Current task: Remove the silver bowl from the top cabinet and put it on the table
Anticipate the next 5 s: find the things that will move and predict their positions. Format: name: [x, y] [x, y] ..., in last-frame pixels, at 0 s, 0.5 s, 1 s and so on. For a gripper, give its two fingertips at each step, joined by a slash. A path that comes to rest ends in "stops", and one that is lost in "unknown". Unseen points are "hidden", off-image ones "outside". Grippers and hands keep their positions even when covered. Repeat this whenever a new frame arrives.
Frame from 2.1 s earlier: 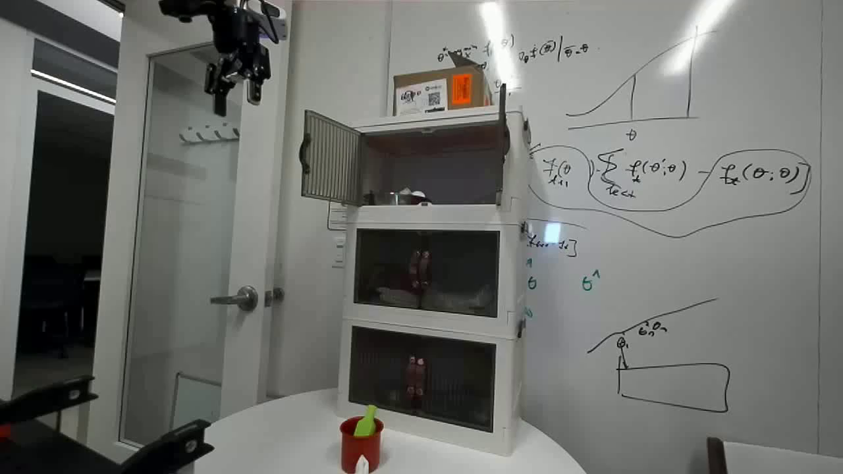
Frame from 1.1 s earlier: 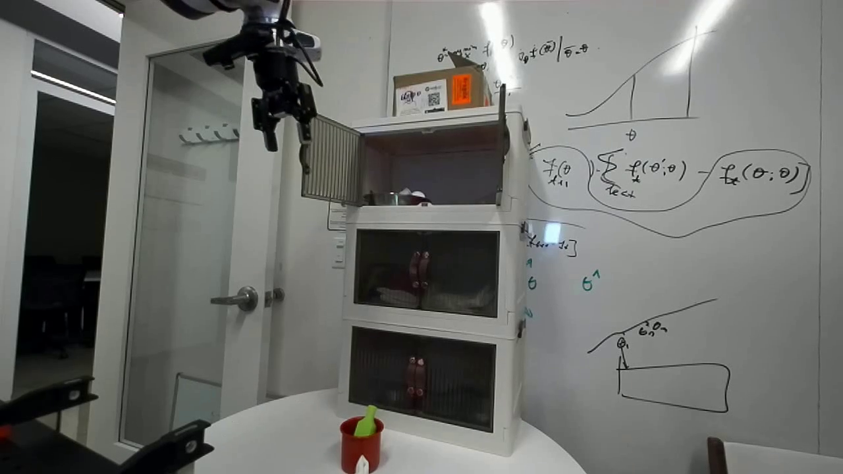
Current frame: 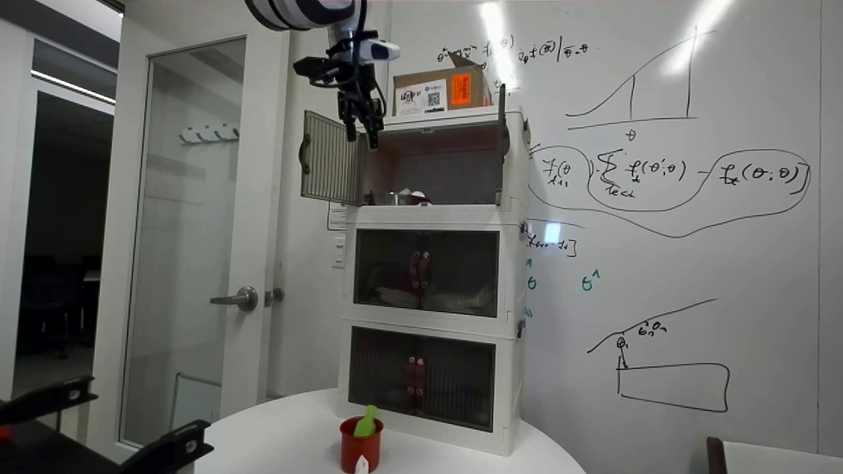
gripper: [373, 151]/[354, 143] [379, 158]/[363, 148] [380, 159]/[366, 147] [394, 170]/[383, 151] [409, 186]/[398, 166] [412, 193]/[401, 173] [406, 199]/[395, 179] [407, 205]/[396, 186] [409, 207]/[403, 197] [410, 207]/[409, 205] [411, 207]/[409, 205]

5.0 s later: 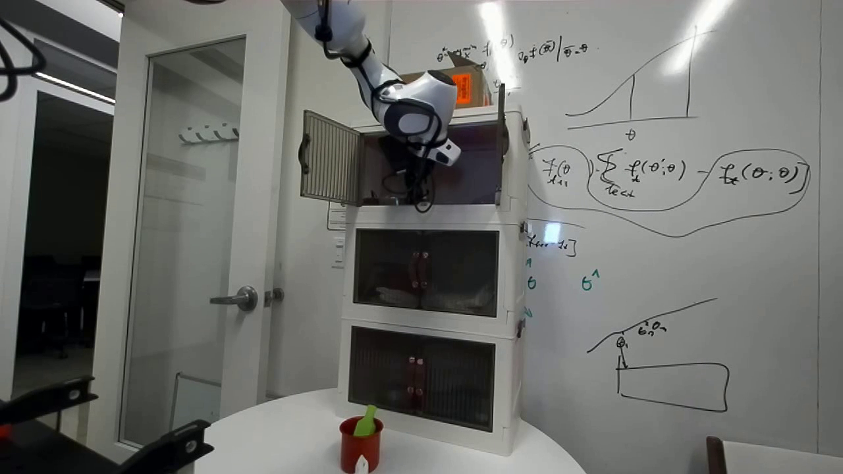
silver bowl: [398, 207] [407, 201] [411, 195] [408, 190] [406, 185] [393, 184] [365, 219] [350, 262] [366, 301] [389, 363] [403, 427]
gripper: [411, 207]/[409, 205] [414, 202]/[413, 200] [424, 191]/[423, 189] [426, 183]/[425, 181] [417, 174]/[417, 172] [388, 174]/[389, 172] [359, 212]/[360, 209] [339, 260]/[340, 257] [354, 295]/[356, 292] [368, 349]/[371, 346] [370, 417]/[374, 414]

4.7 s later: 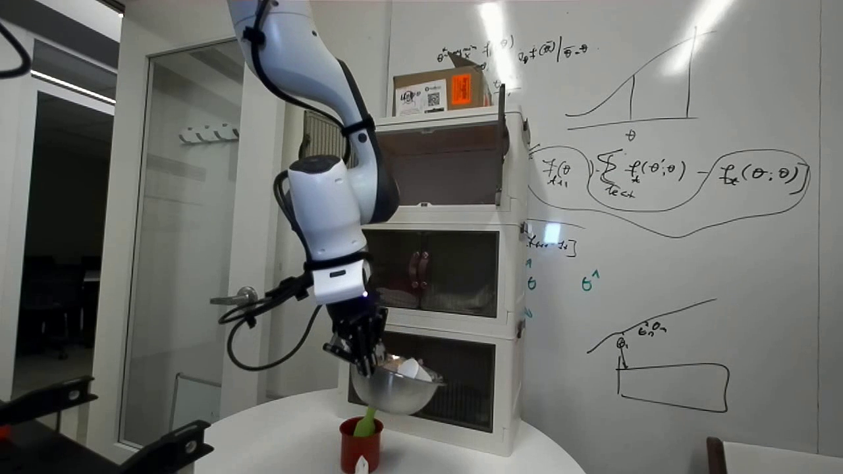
silver bowl: [395, 386] [408, 445] [436, 469] [459, 454] [449, 453] [445, 452] [443, 450] stops
gripper: [368, 375]/[372, 371] [375, 432]/[379, 428] [400, 457]/[404, 453] [432, 444]/[435, 440] [424, 448]/[427, 444] [419, 451]/[425, 445] [404, 450]/[425, 425] [395, 382]/[412, 355] [365, 293]/[370, 275] [318, 217]/[316, 210] [305, 153]/[298, 168]

